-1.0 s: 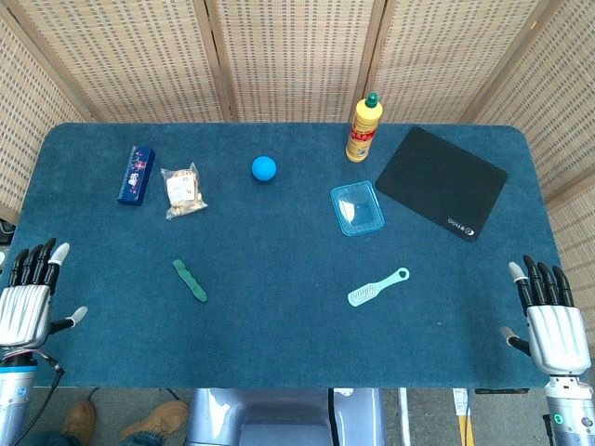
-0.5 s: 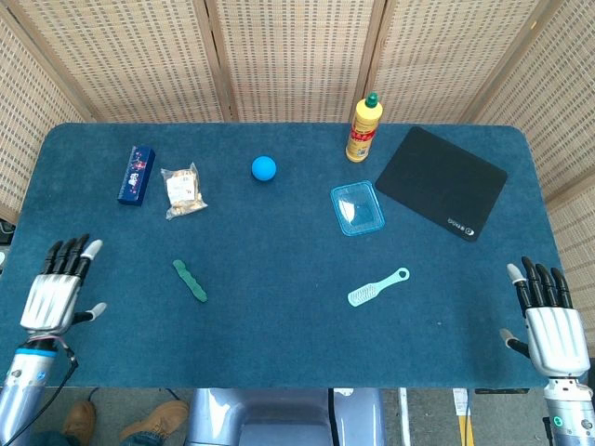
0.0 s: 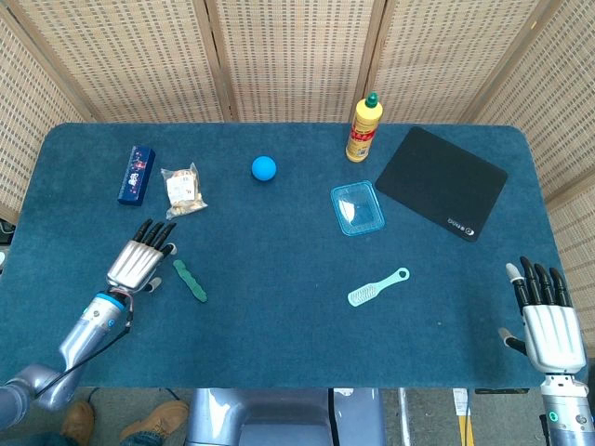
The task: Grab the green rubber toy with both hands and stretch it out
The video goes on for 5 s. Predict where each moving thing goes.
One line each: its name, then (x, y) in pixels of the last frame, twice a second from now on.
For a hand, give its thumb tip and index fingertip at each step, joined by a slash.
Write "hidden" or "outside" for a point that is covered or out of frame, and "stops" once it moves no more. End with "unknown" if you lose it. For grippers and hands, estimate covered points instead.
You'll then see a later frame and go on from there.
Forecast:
green rubber toy: (190, 281) (190, 281) (190, 281) (191, 281) (191, 278) (202, 269) (268, 277) (313, 274) (333, 272) (337, 271) (339, 270)
left robot hand: (159, 281)/(174, 251) (174, 281)/(188, 260) (183, 281)/(192, 267) (186, 281)/(192, 271) (184, 277)/(190, 269) (196, 273)/(201, 261) (264, 282)/(268, 269) (306, 279)/(310, 267) (325, 277)/(329, 265) (328, 275)/(331, 263) (330, 275)/(333, 264)
right robot hand: (500, 330)/(509, 265) (502, 328)/(509, 263) (502, 329)/(509, 263) (502, 329)/(509, 263) (502, 329)/(509, 264) (491, 330)/(495, 264) (446, 302)/(431, 243) (395, 287)/(371, 249) (360, 281)/(338, 257) (350, 278)/(332, 258) (346, 278)/(334, 262)

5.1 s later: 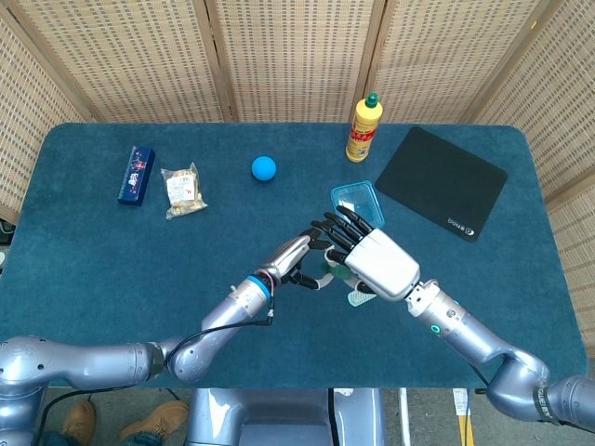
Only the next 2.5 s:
green rubber toy: (339, 270) (339, 269) (340, 267) (340, 262) (339, 253) (330, 236)
left robot hand: (331, 275)/(333, 264) (333, 275)/(335, 264) (333, 273)/(335, 262) (327, 268)/(329, 258) (314, 258)/(317, 251) (273, 236)/(277, 231)
right robot hand: (346, 278)/(335, 263) (344, 275)/(338, 265) (349, 270)/(343, 263) (356, 264)/(350, 258) (364, 257)/(357, 251) (382, 242)/(375, 236)

